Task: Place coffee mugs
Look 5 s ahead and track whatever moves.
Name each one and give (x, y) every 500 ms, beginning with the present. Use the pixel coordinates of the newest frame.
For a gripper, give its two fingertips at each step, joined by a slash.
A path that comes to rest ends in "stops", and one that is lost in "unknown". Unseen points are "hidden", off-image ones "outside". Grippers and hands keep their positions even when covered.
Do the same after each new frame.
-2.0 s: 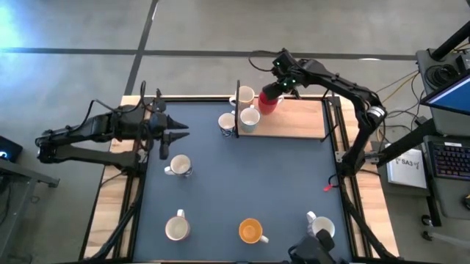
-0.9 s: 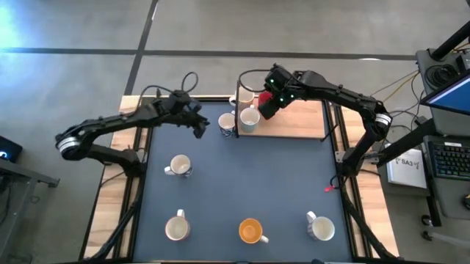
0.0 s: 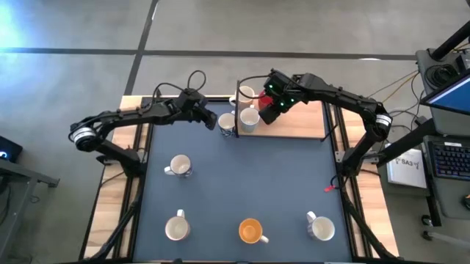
blue and white patterned mug: (228, 124) (228, 124) (228, 124) (225, 134) (222, 145) (227, 152) (235, 161) (243, 161) (249, 161) stops
robot's left gripper: (215, 113)/(217, 115) (217, 115)/(221, 118) (219, 117)/(223, 120) (215, 126)/(215, 126) (215, 135)/(216, 136) (222, 148)/(222, 148) (229, 155)/(229, 156) (240, 153)/(240, 153) (245, 153)/(246, 155) (241, 151)/(245, 156) (226, 146)/(229, 152)
robot's right gripper: (270, 112)/(273, 110) (270, 112)/(273, 110) (270, 112)/(273, 110) (271, 113)/(273, 111) (268, 125)/(270, 123) (269, 148)/(270, 146) (282, 157)/(284, 154) (287, 162)/(289, 160) (276, 160)/(277, 158) (267, 150)/(270, 147) (256, 149)/(259, 143)

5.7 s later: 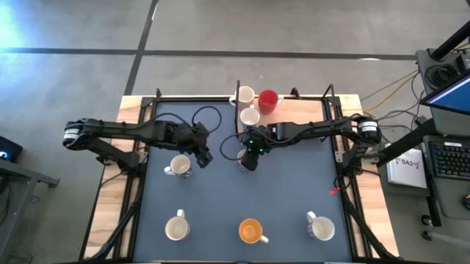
blue and white patterned mug: (247, 159) (256, 155) (265, 150) (271, 130) (272, 121) stops
white mug with dark floral pattern: (180, 166) (180, 166) (180, 166) (180, 166) (180, 166) (180, 166) (180, 166) (180, 166) (189, 163) (201, 159) (212, 155)
robot's left gripper: (206, 145)/(209, 149) (204, 142)/(208, 147) (203, 139)/(206, 144) (198, 134)/(202, 139) (194, 132)/(198, 137) (192, 130)/(196, 135) (193, 110)/(198, 113) (179, 140)/(181, 142) (171, 154)/(174, 156) (181, 155)/(184, 157) (206, 144)/(206, 145)
robot's right gripper: (245, 154)/(248, 149) (253, 152)/(253, 152) (270, 141)/(270, 140) (280, 119)/(280, 119) (277, 112)/(277, 112) (277, 110)/(278, 110) (274, 106)/(277, 104) (265, 114)/(268, 112) (260, 127)/(264, 123) (260, 130)/(264, 126) (266, 139)/(269, 136)

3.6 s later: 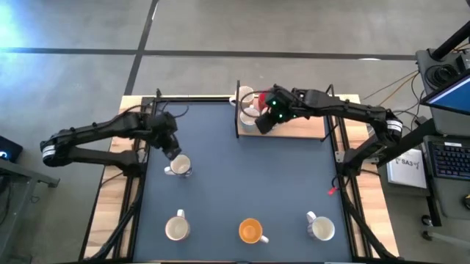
white mug with dark floral pattern: (180, 166) (191, 162) (203, 158) (214, 154) (233, 156) (241, 158) (240, 159) (240, 160) (240, 160) (249, 161) (273, 158)
robot's left gripper: (172, 146)/(175, 149) (171, 153)/(175, 156) (185, 153)/(187, 154) (211, 145)/(211, 146) (232, 148)/(232, 148) (237, 152)/(238, 153) (229, 152)/(231, 155) (211, 145)/(214, 148) (200, 139)/(202, 143) (196, 137)/(198, 141) (183, 128)/(186, 131)
robot's right gripper: (264, 118)/(266, 116) (260, 128)/(264, 124) (261, 132)/(265, 128) (266, 140)/(269, 136) (267, 142)/(270, 138) (270, 144)/(273, 140) (260, 144)/(264, 141) (251, 145)/(255, 141) (244, 152)/(248, 148) (249, 154)/(249, 154) (278, 149)/(278, 149)

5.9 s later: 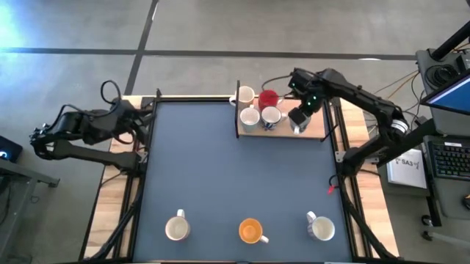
white mug with dark floral pattern: (299, 120) (302, 105) (301, 102) (300, 102) (300, 102) (299, 102) (295, 102) (292, 101) stops
robot's right gripper: (305, 112)/(306, 112) (313, 98)/(313, 98) (309, 96)/(310, 96) (308, 92)/(313, 90) (307, 91)/(311, 88) (307, 94)/(309, 93) (305, 95)/(305, 95) (301, 94)/(301, 94) (299, 95)/(299, 95) stops

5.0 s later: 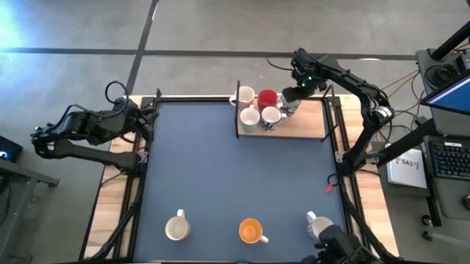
white mug with small dots: (320, 227) (320, 227) (320, 227) hidden hidden hidden hidden hidden hidden hidden (316, 123)
robot's left gripper: (156, 110)/(159, 113) (157, 112)/(160, 115) (157, 113)/(161, 116) (161, 119)/(163, 122) (164, 122)/(167, 125) (174, 131)/(176, 134) (180, 134)/(182, 137) (183, 135)/(186, 138) (182, 133)/(184, 137) (181, 129)/(183, 133) (176, 124)/(178, 127)
robot's right gripper: (297, 98)/(298, 97) (296, 95)/(300, 94) (296, 100)/(300, 99) (287, 143)/(290, 141) (300, 205)/(304, 203) (313, 236)/(318, 232) (313, 236)/(318, 232) (310, 226)/(310, 226) (304, 190)/(304, 190) (307, 150)/(307, 150) (309, 123)/(309, 122)

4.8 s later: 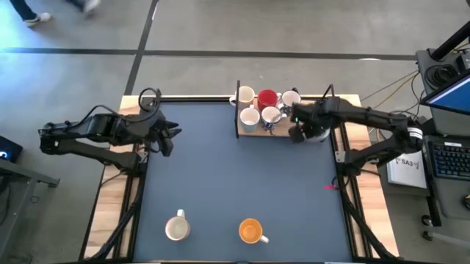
white mug with small dots: (316, 131) (316, 113) (316, 111) (311, 103) stops
robot's left gripper: (179, 125)/(181, 129) (171, 119)/(174, 122) (166, 112)/(168, 116) (161, 106)/(164, 109) (161, 106)/(164, 109) (159, 104)/(162, 108) (159, 104)/(162, 108) (159, 105)/(162, 109) (158, 107)/(161, 110) (157, 108)/(160, 112) (160, 111)/(163, 115)
robot's right gripper: (308, 132)/(308, 132) (308, 113)/(308, 113) (308, 111)/(308, 110) (303, 102)/(303, 102) (303, 103)/(303, 103) (303, 104)/(305, 103) (302, 102)/(304, 101) (303, 102)/(305, 101) (305, 99)/(308, 98) (294, 106)/(296, 105) (278, 140)/(280, 139)

